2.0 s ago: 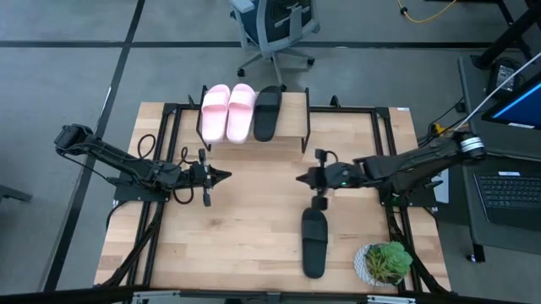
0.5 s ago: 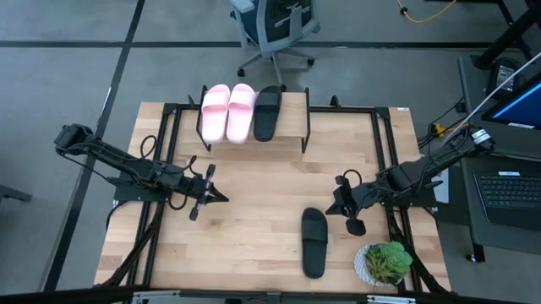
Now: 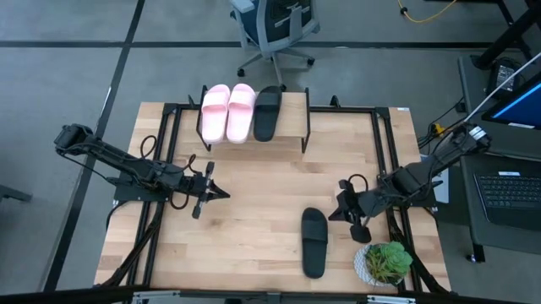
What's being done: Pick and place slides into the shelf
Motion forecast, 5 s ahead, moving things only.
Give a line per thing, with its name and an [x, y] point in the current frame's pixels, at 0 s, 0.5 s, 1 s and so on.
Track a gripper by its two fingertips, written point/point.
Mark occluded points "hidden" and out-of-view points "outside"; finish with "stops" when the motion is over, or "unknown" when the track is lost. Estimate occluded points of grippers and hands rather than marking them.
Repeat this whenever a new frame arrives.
robot's right gripper: [329, 221]/[329, 221] [325, 238]/[325, 238] [320, 253]/[320, 252] [320, 249]/[320, 249] [317, 250]/[317, 243] [316, 247]/[316, 239] [316, 239]/[317, 232] [316, 239]/[316, 233] [314, 233]/[315, 228] stops

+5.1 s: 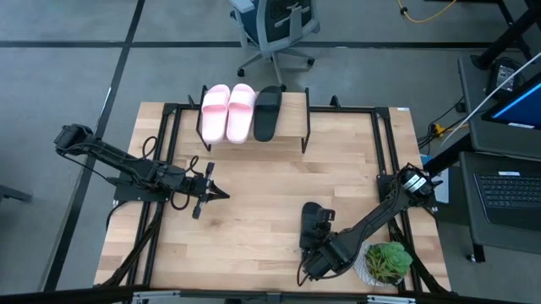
black slide sandal: [313, 236] [313, 236] [313, 236] [313, 236] [314, 237] [314, 237] [312, 231] [306, 226] [303, 212] [307, 191] [311, 170]
robot's right gripper: [312, 235]/[313, 228] [314, 234]/[315, 226] [315, 231]/[316, 224] [315, 227]/[316, 226] [316, 227]/[316, 227] [317, 224]/[317, 224] [315, 216]/[316, 215] [307, 212]/[308, 212] [303, 198]/[304, 197] [300, 176]/[300, 176] [317, 167]/[318, 166]

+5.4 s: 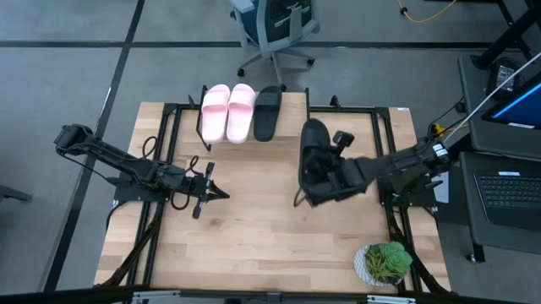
black slide sandal: [314, 154] [307, 130] [303, 119] [300, 116] [298, 113] [296, 113] [296, 114] [296, 116] [295, 116] stops
robot's right gripper: [319, 145]/[319, 145] [309, 121]/[310, 120] [302, 107]/[302, 106] [305, 100]/[305, 99] [301, 98]/[302, 98] [298, 101]/[298, 100] [296, 103]/[296, 102] stops

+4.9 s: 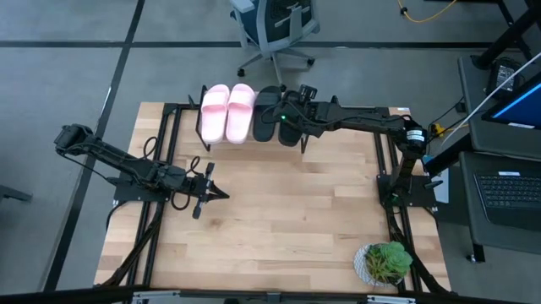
robot's left gripper: [229, 197]/[229, 197] [229, 197]/[229, 197] [229, 197]/[229, 197] [229, 197]/[229, 197] [229, 197]/[229, 197] [229, 197]/[229, 197] [230, 196]/[230, 196] [230, 195]/[230, 196] [213, 181]/[213, 181] [204, 168]/[204, 168] [212, 169]/[212, 169]
robot's right gripper: [294, 106]/[294, 105] [294, 105]/[294, 104] [291, 110]/[293, 105] [291, 112]/[294, 102] [288, 116]/[291, 106] [287, 124]/[291, 114] [291, 129]/[291, 128] [284, 165]/[284, 165] [313, 186]/[313, 185] [335, 192]/[335, 191] [341, 190]/[341, 189]

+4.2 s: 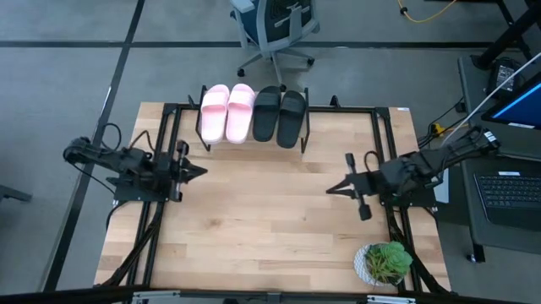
robot's right gripper: [326, 193]/[325, 193] [338, 191]/[338, 190] [340, 191]/[340, 190] [345, 189]/[345, 188] [344, 188]/[344, 187] [342, 191]/[342, 190] [342, 191]/[342, 190] [342, 191]/[342, 190] [342, 187]/[342, 186] [339, 174]/[339, 172] [339, 171]/[339, 170]

